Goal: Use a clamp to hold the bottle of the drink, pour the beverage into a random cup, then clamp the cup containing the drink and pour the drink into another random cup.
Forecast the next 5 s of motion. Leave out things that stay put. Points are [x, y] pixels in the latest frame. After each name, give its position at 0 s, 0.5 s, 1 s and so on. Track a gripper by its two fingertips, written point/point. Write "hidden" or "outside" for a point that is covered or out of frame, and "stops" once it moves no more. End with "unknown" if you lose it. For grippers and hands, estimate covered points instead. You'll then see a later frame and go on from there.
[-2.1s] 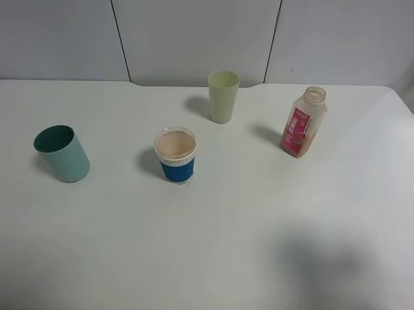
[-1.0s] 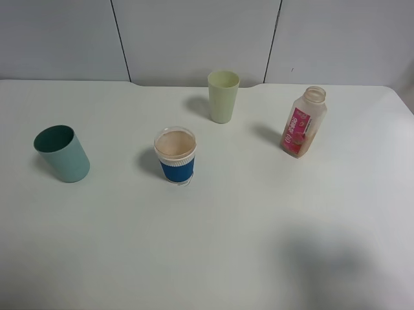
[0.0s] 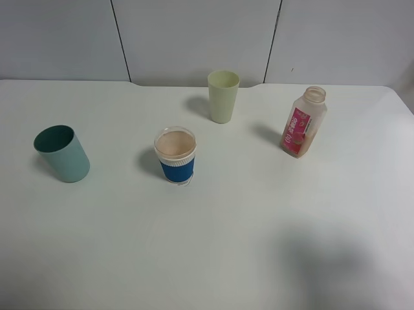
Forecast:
right gripper: outside outside [367, 115]/[383, 91] [340, 136]/[346, 119] [329, 142]/[338, 131] [322, 136]/[340, 124] [303, 139]/[336, 117] [293, 134]/[327, 115] [286, 132]/[321, 114] [285, 127]/[320, 109] [284, 128]/[317, 112]

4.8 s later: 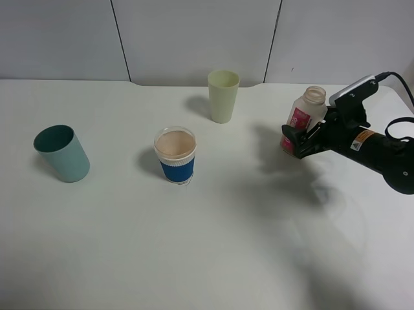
clear drink bottle with pink label: [303, 123] [302, 122] [302, 121] [293, 115] [254, 87] [213, 70] [197, 69] [197, 68] [202, 64] stops
right gripper: [283, 130]/[318, 112] [284, 126]/[315, 111] [285, 123]/[311, 111] [278, 115]/[301, 106] [237, 90]/[262, 79] [196, 76]/[222, 59] [179, 81]/[205, 54] [180, 85]/[203, 50] [187, 87]/[203, 44] [199, 84]/[203, 43] [206, 82]/[201, 43]

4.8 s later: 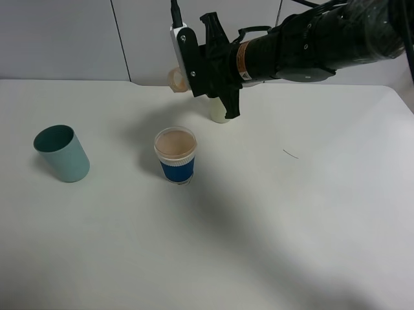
clear drink bottle with pink label: [206, 62] [204, 62] [202, 63] [200, 63] [199, 63] [198, 63] [197, 63] stops
right gripper: [206, 83]/[203, 43] [207, 82]/[199, 43] [207, 82]/[194, 44] [208, 81]/[192, 44] [207, 80]/[189, 45] [207, 80]/[188, 46] [207, 79]/[186, 47] [206, 79]/[185, 47] [205, 78]/[183, 47] [206, 76]/[176, 54] [207, 74]/[172, 58]

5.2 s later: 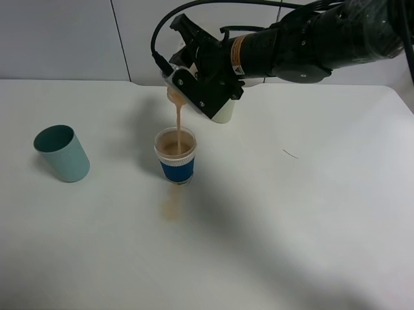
clear drink bottle with pink label: [193, 63] [191, 64] [187, 65] [180, 66] [188, 67] [191, 59] [200, 17] [230, 15] [268, 51] [290, 83] [284, 110]
right gripper: [208, 74]/[171, 59] [206, 73]/[169, 61] [203, 72]/[165, 63] [197, 73]/[159, 64] [199, 81]/[165, 60] [178, 71]/[192, 45] [176, 30]/[206, 8] [201, 21]/[236, 9] [244, 54]/[276, 45] [270, 84]/[299, 76] [266, 110]/[292, 102]

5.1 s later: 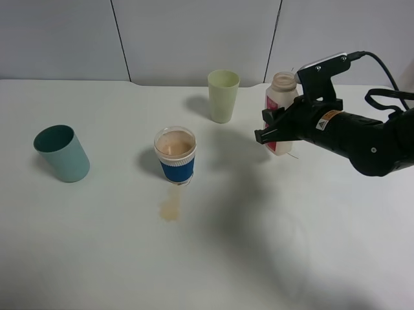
clear drink bottle with pink label: [281, 115] [275, 121] [267, 132] [266, 129] [265, 127] [267, 129] stops
right gripper: [264, 115]/[290, 107] [258, 122]/[285, 113] [251, 133]/[278, 123] [250, 129]/[276, 120] [249, 127]/[275, 118] [250, 130]/[277, 120] [249, 130]/[279, 119] [245, 129]/[285, 113] [243, 122]/[285, 103] [278, 72]/[306, 65] [391, 30]/[403, 18]

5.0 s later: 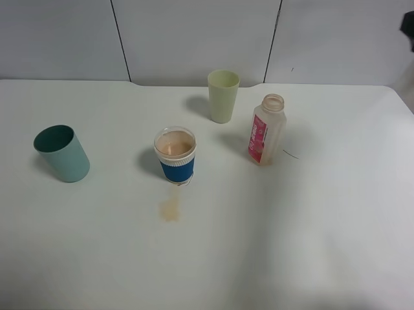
left gripper: outside outside outside outside outside outside outside outside outside [21, 192]/[24, 181] [49, 193]/[53, 182]

